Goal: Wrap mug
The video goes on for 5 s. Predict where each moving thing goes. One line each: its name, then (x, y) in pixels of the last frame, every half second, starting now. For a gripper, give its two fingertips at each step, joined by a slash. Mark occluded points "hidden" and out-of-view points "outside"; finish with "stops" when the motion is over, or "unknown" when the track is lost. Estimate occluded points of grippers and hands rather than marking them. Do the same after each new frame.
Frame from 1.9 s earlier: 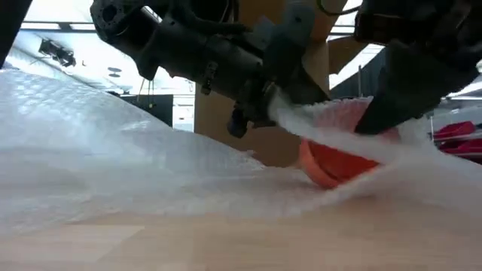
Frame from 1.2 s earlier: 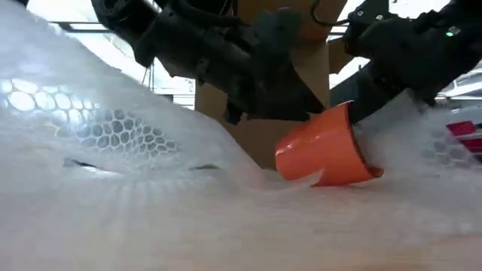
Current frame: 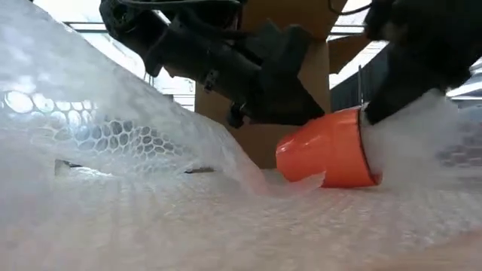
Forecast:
bubble wrap sheet: (203, 177) (205, 177) (208, 173) (211, 169) (211, 170) (209, 170) (205, 173) stops
right gripper: (365, 117)/(372, 124) (390, 124)/(398, 126) (404, 111)/(413, 115) (418, 98)/(428, 104) (459, 104)/(467, 111) (429, 136)/(440, 142) (361, 139)/(370, 145) (361, 146)/(370, 151) (361, 153)/(370, 157) (383, 163)/(393, 167) (409, 175)/(421, 178)

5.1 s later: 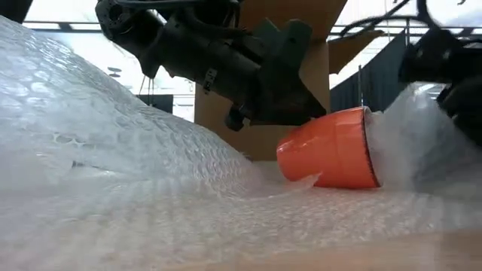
bubble wrap sheet: (205, 175) (204, 175) (204, 175) (203, 175) (202, 175) (204, 174) (205, 173) (181, 157) (169, 152) (168, 151) (166, 151)
right gripper: (414, 177)/(426, 181) (419, 158)/(431, 163) (423, 139)/(435, 145) (410, 132)/(422, 138) (372, 143)/(382, 149) (386, 124)/(397, 129) (451, 190)/(466, 194) (371, 160)/(382, 166) (361, 138)/(370, 143) (384, 130)/(393, 136) (407, 123)/(416, 129)

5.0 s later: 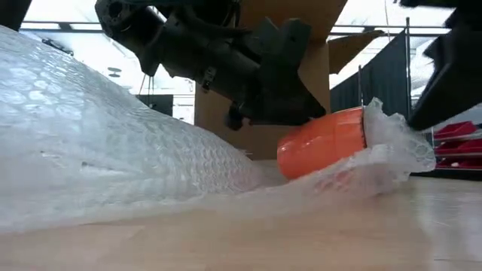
orange mug: (330, 149) (333, 148) (336, 148) (337, 148) (334, 148) (337, 148) (339, 148) (343, 147) (329, 149) (347, 148) (360, 150)
bubble wrap sheet: (166, 151) (167, 148) (168, 146) (167, 147) (162, 144) (160, 148) (158, 153) (158, 154) (152, 137) (163, 151) (166, 157)
left gripper: (326, 114)/(313, 121) (324, 112)/(311, 121) (322, 112)/(311, 121) (326, 114)/(312, 121) (324, 114)/(312, 122) (324, 114)/(311, 122) (323, 113)/(310, 122) (322, 114)/(310, 122) (317, 118)/(303, 125) (317, 135)/(304, 140) (307, 163)/(294, 170)
right gripper: (407, 123)/(416, 129) (378, 114)/(389, 122) (365, 114)/(376, 123) (397, 146)/(405, 153) (357, 156)/(365, 165) (352, 163)/(359, 175) (347, 171)/(352, 184) (331, 136)/(337, 148) (339, 146)/(347, 153) (375, 114)/(394, 122) (388, 119)/(408, 131)

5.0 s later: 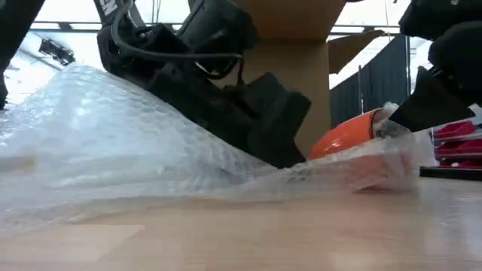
orange mug: (360, 150) (375, 151) stops
bubble wrap sheet: (166, 157) (172, 157) (174, 150) (177, 144) (179, 137) stops
left gripper: (307, 163)/(294, 170) (312, 174)/(295, 177) (299, 158)/(283, 162) (286, 142)/(271, 147) (273, 126)/(258, 132) outside outside outside outside outside (103, 81)/(91, 79)
right gripper: (388, 119)/(408, 131) (424, 126)/(432, 132) (430, 137)/(438, 143) (435, 147)/(443, 153) (441, 157)/(448, 163) outside outside outside outside outside outside

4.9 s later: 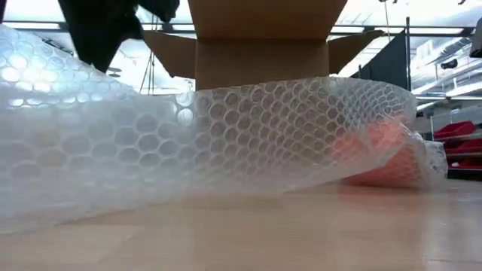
left gripper: (103, 75)/(93, 74) (102, 103)/(81, 102) (37, 91)/(24, 85) outside outside outside outside outside outside outside outside

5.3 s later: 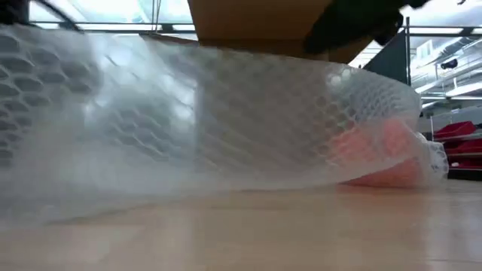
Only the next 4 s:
bubble wrap sheet: (185, 123) (191, 144) (195, 161) (191, 166) (187, 170) (180, 169) (169, 159) (166, 154) (170, 157)
left gripper: (9, 164)/(0, 154) (104, 154)/(81, 148) (194, 145)/(160, 143) (258, 140)/(232, 140) (322, 135)/(303, 138) (360, 132)/(346, 137) (360, 129)/(346, 135) (386, 118)/(372, 125) (405, 114)/(390, 120)
right gripper: (304, 46)/(311, 54) (352, 43)/(360, 48) (393, 49)/(401, 52) (406, 91)/(413, 94) (419, 134)/(424, 137) (425, 154)/(432, 159) (422, 143)/(432, 152) (415, 135)/(425, 145) (445, 132)/(453, 139)

